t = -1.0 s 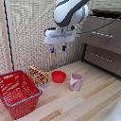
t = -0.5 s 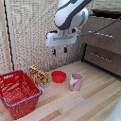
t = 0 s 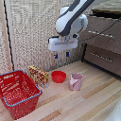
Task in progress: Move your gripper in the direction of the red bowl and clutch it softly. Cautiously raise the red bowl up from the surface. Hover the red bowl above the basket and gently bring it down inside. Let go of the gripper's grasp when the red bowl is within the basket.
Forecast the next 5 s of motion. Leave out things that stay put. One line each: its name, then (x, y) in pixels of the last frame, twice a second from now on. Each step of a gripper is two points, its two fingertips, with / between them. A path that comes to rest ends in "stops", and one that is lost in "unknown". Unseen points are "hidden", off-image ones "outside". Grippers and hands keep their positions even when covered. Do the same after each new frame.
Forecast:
red bowl: (59, 77) (59, 77) (59, 77) (59, 77) (59, 77) (60, 76) (58, 76) (57, 70) (57, 60) (52, 56) (44, 56)
gripper: (67, 56)/(57, 58) (69, 63)/(59, 65) (71, 68)/(61, 70) (71, 73)/(62, 75) (71, 77)/(63, 78) (68, 77)/(66, 77) (66, 76)/(65, 76) (64, 70)/(64, 70) (65, 60)/(64, 60) (62, 52)/(61, 53) (54, 50)/(54, 50)

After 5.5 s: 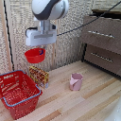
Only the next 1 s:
red bowl: (35, 56) (26, 64) (18, 73)
gripper: (43, 54)/(43, 54) (29, 64)/(29, 64) (22, 73)/(22, 73)

